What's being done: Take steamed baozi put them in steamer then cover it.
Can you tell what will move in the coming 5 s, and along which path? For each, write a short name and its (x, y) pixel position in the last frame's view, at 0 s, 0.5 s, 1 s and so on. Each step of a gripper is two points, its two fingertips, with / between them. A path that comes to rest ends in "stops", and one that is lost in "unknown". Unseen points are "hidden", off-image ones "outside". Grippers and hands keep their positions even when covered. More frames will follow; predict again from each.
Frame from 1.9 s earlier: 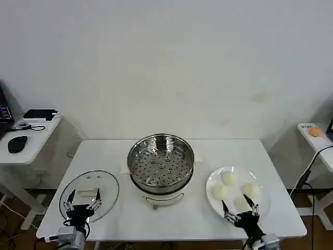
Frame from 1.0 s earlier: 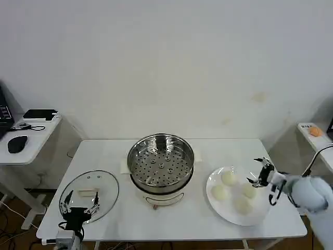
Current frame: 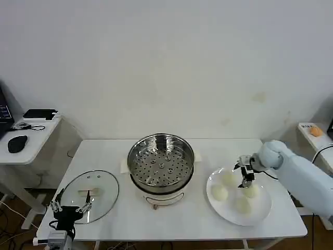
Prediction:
white baozi: (229, 178) (229, 178) (229, 178) (231, 176) (227, 156) (198, 131) (170, 136) (163, 143) (161, 146) stops
robot's left gripper: (67, 187)/(89, 188) (66, 186)/(89, 188) (66, 186)/(89, 188) (66, 186)/(89, 188) (66, 186)/(88, 188) (66, 186)/(88, 187) (62, 186)/(85, 188) (62, 187)/(84, 188) (60, 188)/(83, 189) stops
robot's right gripper: (234, 188)/(231, 173) (230, 188)/(227, 173) (229, 184)/(227, 173) (231, 184)/(229, 173) (227, 161)/(225, 149) (194, 135)/(190, 123) (169, 146)/(160, 136) (167, 151)/(157, 142) (164, 153)/(153, 146) (165, 154)/(152, 145) (175, 141)/(163, 129)

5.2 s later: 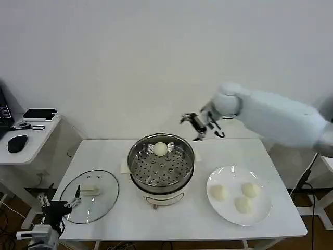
white baozi: (220, 192) (220, 192) (220, 192) (220, 191) (221, 185) (222, 180) (204, 170) (175, 156) (154, 151) (146, 160) (145, 161)
robot's left gripper: (57, 183)/(80, 185) (61, 175)/(83, 176) (66, 173)/(86, 172) (73, 176)/(92, 175) (73, 176)/(92, 176) (73, 176)/(93, 175) (73, 172)/(93, 172) (72, 171)/(92, 171) (70, 169)/(91, 170) stops
robot's right gripper: (193, 143)/(183, 129) (225, 173)/(219, 156) (225, 194)/(221, 177) (220, 202)/(216, 186) (219, 201)/(215, 188) (220, 196)/(217, 183) (213, 163)/(211, 150) (175, 150)/(174, 135) (150, 163)/(149, 149) (144, 169)/(143, 156) (142, 171)/(142, 154)

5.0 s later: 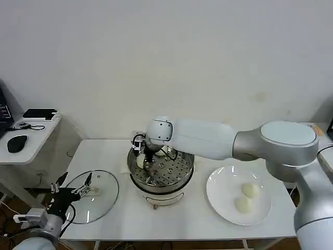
white baozi: (243, 205) (243, 205) (243, 205) (243, 205) (243, 205) (243, 205) (243, 205) (245, 199) (236, 173) (213, 144) (174, 149)
robot's left gripper: (69, 169)/(90, 170) (70, 171)/(91, 171) (71, 172)/(92, 173) (78, 174)/(98, 175) (81, 177)/(101, 178) (78, 178)/(98, 180) (77, 178)/(97, 179) (77, 178)/(97, 179) (76, 176)/(96, 177) (72, 175)/(92, 175) (66, 175)/(87, 176)
robot's right gripper: (142, 171)/(142, 154) (146, 167)/(146, 151) (181, 159)/(178, 141) (228, 181)/(223, 162) (253, 207)/(247, 189) (250, 215)/(244, 198) (244, 216)/(239, 200) (245, 214)/(241, 200) (239, 181)/(236, 168) (212, 149)/(208, 136) (175, 159)/(168, 147)

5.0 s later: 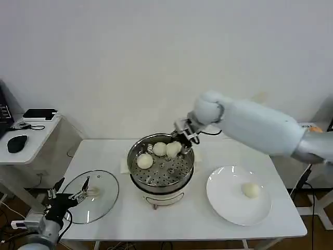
white baozi: (174, 149) (160, 166) (159, 171) (158, 176) stops
white baozi: (251, 190) (251, 190) (251, 190) (251, 190) (251, 190) (251, 190) (251, 190) (251, 190) (251, 189) (252, 186) (253, 183)
robot's left gripper: (66, 175)/(87, 176) (64, 175)/(86, 175) (64, 175)/(85, 175) (64, 175)/(86, 175) (67, 173)/(88, 173) (72, 171)/(92, 172) (80, 174)/(99, 175) (79, 177)/(99, 178) (77, 176)/(97, 177) stops
robot's right gripper: (175, 159)/(168, 147) (164, 176)/(154, 166) (164, 185)/(151, 175) (164, 181)/(149, 169) (181, 156)/(171, 141) (225, 166)/(219, 150) (250, 191)/(245, 174) (254, 197)/(250, 180) (250, 198)/(245, 183) (250, 198)/(246, 184) (252, 192)/(249, 179)

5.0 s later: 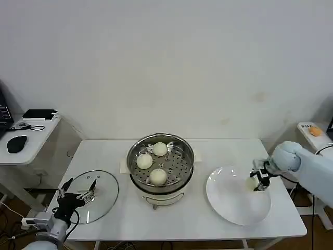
white baozi: (253, 183) (234, 159) (200, 143) (175, 149) (174, 156) (173, 160) stops
robot's left gripper: (74, 176)/(95, 177) (72, 172)/(92, 173) (73, 170)/(94, 172) (71, 169)/(92, 170) (72, 170)/(92, 171) (72, 170)/(93, 172) (72, 170)/(93, 171) (72, 171)/(92, 172) (73, 172)/(93, 173) (69, 172)/(90, 172) (61, 172)/(83, 175)
robot's right gripper: (252, 192)/(249, 179) (234, 168)/(232, 155) (196, 148)/(195, 134) (169, 158)/(169, 145) (169, 166)/(170, 153) (171, 167)/(172, 154) (173, 167)/(173, 152) (170, 160)/(171, 145) (164, 153)/(168, 136) (161, 134)/(172, 120) (196, 136)/(213, 128)

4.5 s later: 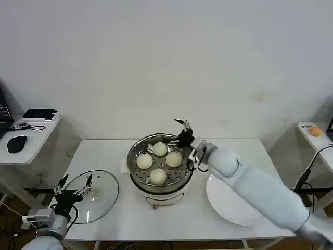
round glass lid: (89, 197) (89, 197) (89, 197) (89, 197) (89, 197) (89, 197) (86, 196) (79, 186) (74, 170) (93, 159) (120, 159)
robot's left gripper: (69, 172)/(90, 172) (61, 172)/(83, 175) (65, 183)/(78, 193) (79, 188)/(86, 199) (81, 180)/(87, 191) (84, 176)/(88, 183) (85, 180)/(85, 180) (82, 175)/(82, 175) (67, 154)/(67, 154) (90, 140)/(90, 140) (119, 140)/(119, 140)
robot's right gripper: (161, 134)/(172, 120) (196, 136)/(213, 128) (240, 163)/(259, 161) (260, 177)/(282, 177) (263, 184)/(285, 184) (263, 186)/(285, 187) (263, 185)/(285, 185) (262, 185)/(284, 185) (255, 188)/(276, 187) (246, 194)/(266, 191) (235, 198)/(255, 194)

